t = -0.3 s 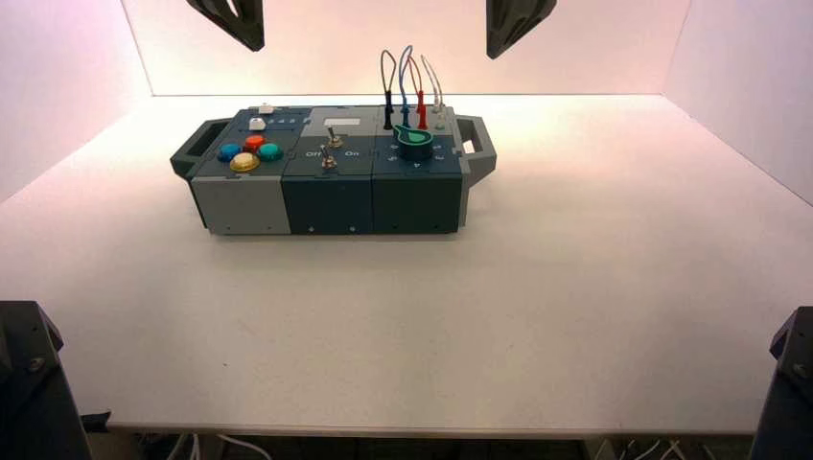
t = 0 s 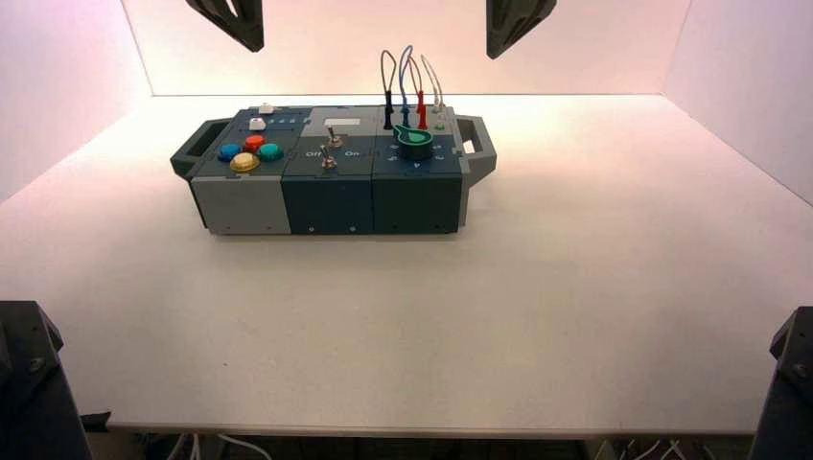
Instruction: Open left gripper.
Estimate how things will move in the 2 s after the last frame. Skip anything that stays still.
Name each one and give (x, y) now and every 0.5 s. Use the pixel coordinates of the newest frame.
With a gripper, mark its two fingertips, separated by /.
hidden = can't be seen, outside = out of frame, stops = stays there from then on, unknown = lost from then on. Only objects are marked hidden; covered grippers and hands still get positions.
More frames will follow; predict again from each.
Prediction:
left gripper: (254, 51)/(259, 50) (254, 57)/(260, 56) (248, 55)/(271, 60) (241, 43)/(284, 56) (241, 37)/(285, 51)

